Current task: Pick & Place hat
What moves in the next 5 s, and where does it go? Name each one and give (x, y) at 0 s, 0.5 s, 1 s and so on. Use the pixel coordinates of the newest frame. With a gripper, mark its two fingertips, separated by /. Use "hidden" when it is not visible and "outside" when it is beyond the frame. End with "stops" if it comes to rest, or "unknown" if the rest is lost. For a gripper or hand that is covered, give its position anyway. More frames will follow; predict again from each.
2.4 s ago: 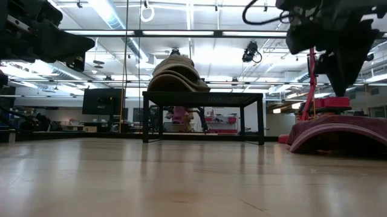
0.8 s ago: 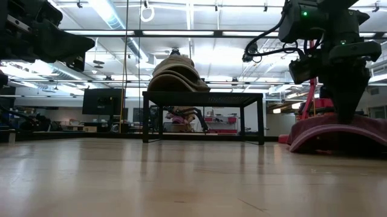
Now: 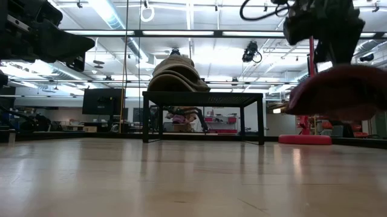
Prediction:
maroon cap: (339, 93) (317, 54) (284, 59) (276, 59) (265, 62) (254, 64) (240, 72) (232, 76) (230, 79) stops
robot's right gripper: (343, 72)/(343, 72) (319, 30)/(319, 30) (291, 45)/(291, 45) (281, 41)/(281, 41) (277, 43)/(277, 43) (266, 56)/(266, 56) (249, 69)/(249, 69) (240, 67)/(240, 67) (239, 72)/(239, 72) (234, 68)/(232, 69) (237, 47)/(235, 50)

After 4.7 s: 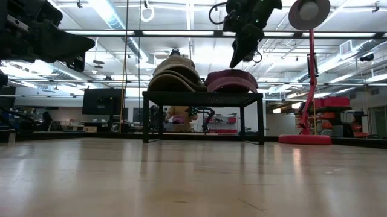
robot's right gripper: (233, 64)/(231, 65) (240, 33)/(238, 37) (272, 29)/(262, 38) (343, 26)/(319, 42) outside outside outside outside outside outside outside

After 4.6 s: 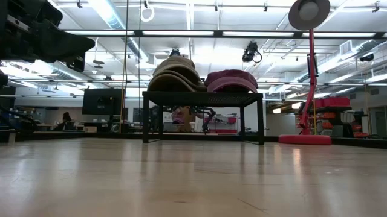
maroon cap: hidden hidden hidden (372, 51) (331, 39) (284, 29) (256, 35) (245, 32) (239, 30) (236, 37) (233, 45)
robot's right gripper: outside outside outside outside outside (279, 14)/(279, 14) (256, 19)/(256, 19) (243, 15)/(243, 15) (238, 18)/(238, 18) (231, 25)/(231, 25) (232, 29)/(232, 28)

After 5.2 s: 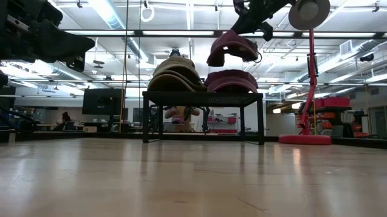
maroon cap: (232, 48) (230, 58) (230, 59) (232, 63) (233, 67) (233, 73) (234, 78) stops
robot's right gripper: (230, 32)/(230, 32) (228, 44)/(228, 43) (230, 45)/(229, 45) (232, 49)/(230, 47) (232, 49)/(230, 47) (232, 49)/(229, 46) (228, 46)/(224, 41) (225, 29)/(221, 26) (210, 1)/(207, 5) (219, 11)/(217, 13) (254, 31)/(254, 31)

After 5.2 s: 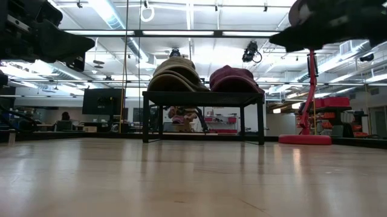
robot's right gripper: (271, 38)/(270, 38) (295, 48)/(295, 48) (305, 54)/(305, 54) (304, 58)/(304, 58) (307, 53)/(307, 53) (310, 50)/(310, 50) stops

